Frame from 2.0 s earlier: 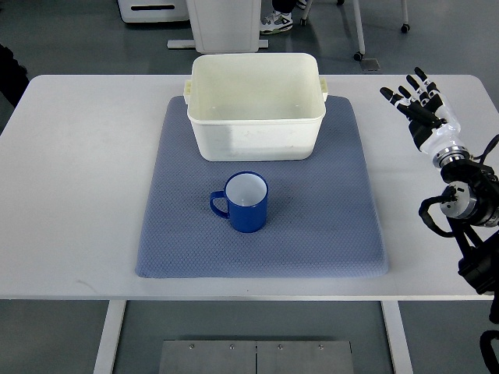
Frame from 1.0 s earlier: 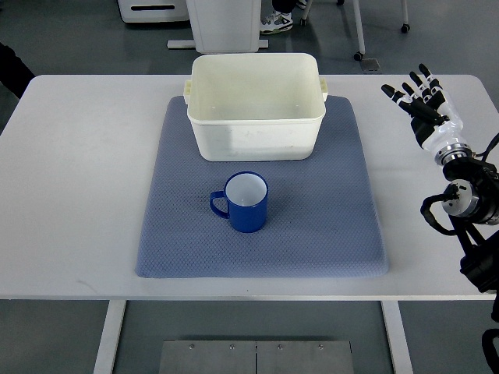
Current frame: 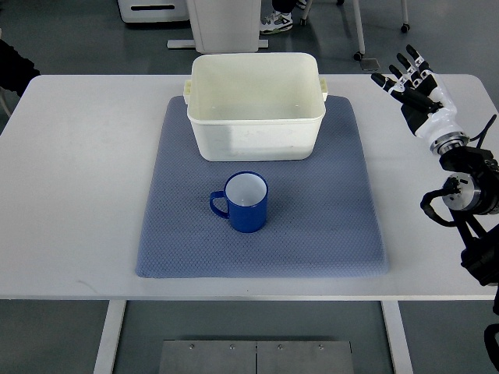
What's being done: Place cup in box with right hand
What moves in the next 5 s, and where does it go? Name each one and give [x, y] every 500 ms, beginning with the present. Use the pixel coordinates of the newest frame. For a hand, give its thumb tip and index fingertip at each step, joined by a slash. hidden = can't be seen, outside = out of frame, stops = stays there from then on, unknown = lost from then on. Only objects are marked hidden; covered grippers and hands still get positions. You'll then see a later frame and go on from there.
blue enamel cup: [244, 202] [244, 202] [244, 202] [244, 202] [244, 202] [244, 202] [244, 202] [244, 202] [243, 203] [240, 200] [240, 168]
black and white robot hand: [392, 93]/[373, 76] [329, 95]/[328, 42] [279, 115]/[285, 41] [250, 163]/[246, 89] [244, 186]/[238, 116] [243, 199]/[237, 130] [241, 207]/[237, 140] [237, 215]/[234, 150] [232, 216]/[228, 166] [227, 207]/[223, 171] [228, 179]/[220, 138]

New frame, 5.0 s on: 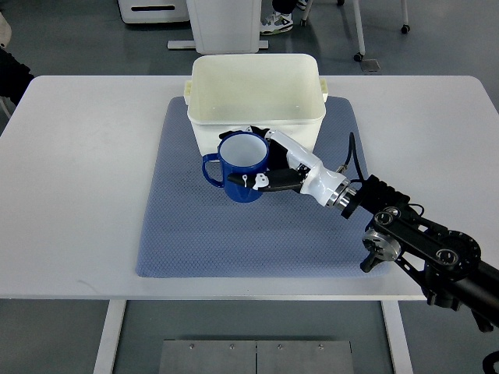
blue enamel cup: [240, 167] [238, 95] [244, 66] [270, 57] [271, 75] [271, 93] [272, 97] [279, 122] stops
black and white robot hand: [228, 178]/[220, 136] [223, 104]/[216, 61] [224, 68]/[227, 30] [248, 55]/[260, 22] [248, 75]/[260, 42] [247, 96]/[258, 63] [249, 104]/[259, 62] [243, 99]/[272, 35] [262, 68]/[296, 8] [313, 63]/[353, 19] [347, 73]/[388, 46]

